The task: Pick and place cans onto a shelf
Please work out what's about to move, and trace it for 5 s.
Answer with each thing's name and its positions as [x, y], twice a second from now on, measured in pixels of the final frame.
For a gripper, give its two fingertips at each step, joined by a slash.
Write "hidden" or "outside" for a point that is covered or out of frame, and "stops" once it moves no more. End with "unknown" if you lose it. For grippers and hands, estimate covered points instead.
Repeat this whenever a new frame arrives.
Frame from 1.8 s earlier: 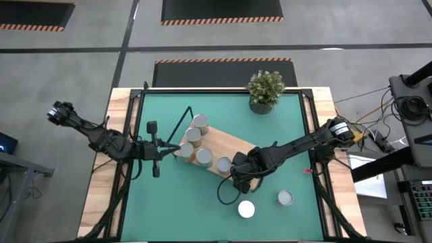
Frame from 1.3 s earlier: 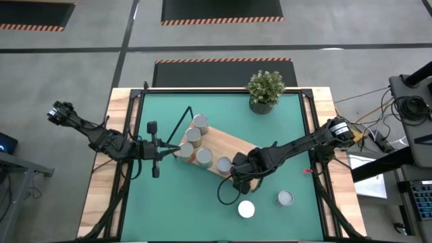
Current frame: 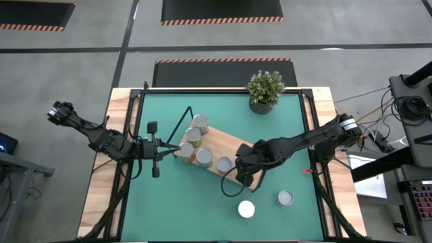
robot's right gripper: [241, 172]/[250, 159] [237, 170]/[245, 158] [232, 180]/[238, 167] [221, 185]/[224, 174] [204, 158]/[204, 157] [203, 158]/[203, 158] [206, 161]/[206, 161] [209, 160]/[209, 159] [207, 157]/[207, 157] [202, 162]/[202, 162] [215, 172]/[215, 172]

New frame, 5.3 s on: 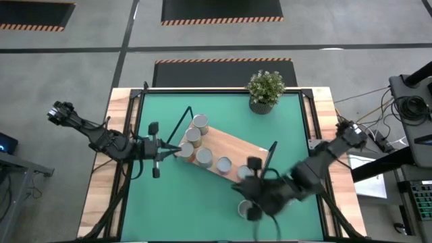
short silver-topped can: hidden [284, 198] [284, 198] [284, 198] [284, 198] [284, 198] [283, 198] [283, 198] [282, 198] [276, 195] [260, 175]
robot's left gripper: [181, 149]/[181, 149] [193, 172]/[193, 172] [201, 196]/[201, 196] [203, 192]/[203, 192] [203, 189]/[203, 189] [203, 188]/[203, 188] [203, 188]/[203, 188] [203, 188]/[203, 188] [202, 187]/[202, 187] [198, 181]/[198, 181] [196, 179]/[196, 179]
robot's right gripper: [232, 187]/[232, 187] [257, 213]/[257, 213] [279, 210]/[279, 210] [284, 199]/[284, 198] [284, 206]/[286, 196] [286, 210]/[289, 193] [287, 210]/[290, 193] [283, 210]/[288, 194] [282, 205]/[286, 192] [281, 209]/[281, 193] [253, 181]/[255, 165]

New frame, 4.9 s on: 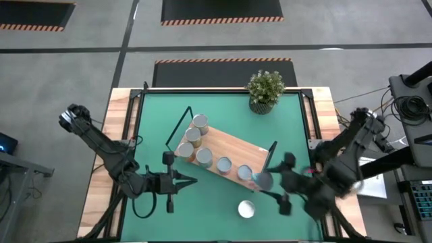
short silver-topped can: [262, 180] [253, 155] [247, 140] hidden hidden hidden hidden hidden hidden hidden hidden
robot's left gripper: [197, 180]/[197, 180] [191, 174]/[191, 174] stops
robot's right gripper: [261, 190]/[263, 173] [238, 147]/[244, 135] [244, 149]/[250, 138] [245, 155]/[251, 144] [247, 158]/[253, 146] [247, 159]/[253, 147] [244, 151]/[246, 147] [244, 149]/[244, 149] [246, 152]/[246, 152] [247, 156]/[247, 156] [249, 156]/[249, 156]

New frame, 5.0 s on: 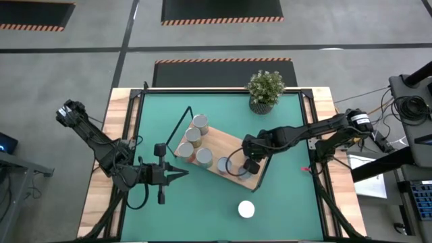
robot's right gripper: [249, 156]/[249, 156] [248, 155]/[248, 155] [249, 156]/[249, 156] [249, 156]/[249, 156] [242, 168]/[242, 168] [244, 174]/[244, 174] [243, 175]/[243, 175] [243, 177]/[243, 177] [242, 177]/[242, 177] [243, 174]/[243, 174] [239, 179]/[239, 179]

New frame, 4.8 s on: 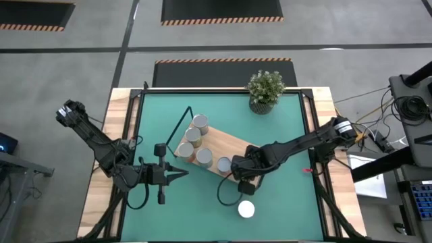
robot's right gripper: [242, 174]/[242, 174] [241, 192]/[241, 192] [246, 217]/[246, 217] [250, 231]/[250, 231] [248, 228]/[249, 226] [246, 231]/[250, 217] [247, 228]/[252, 210] [243, 218]/[249, 201] [244, 219]/[249, 202] [242, 217]/[248, 200] [244, 215]/[248, 199]

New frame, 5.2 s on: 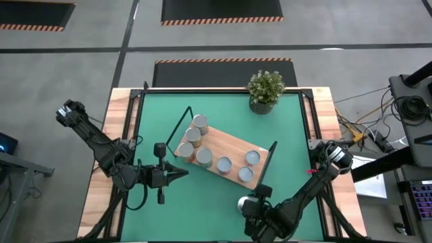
white-topped can: [246, 205] [246, 205] [244, 206] [243, 208] [241, 210] [236, 215] [221, 187] [211, 166] hidden hidden hidden
robot's right gripper: [244, 214]/[249, 197] [243, 214]/[248, 198] [243, 215]/[248, 200] [239, 217]/[243, 201] [240, 218]/[243, 202] [237, 224]/[239, 206] [221, 209]/[225, 190] [208, 155]/[211, 138] [213, 139]/[217, 123] [211, 140]/[214, 125] [212, 142]/[215, 128]

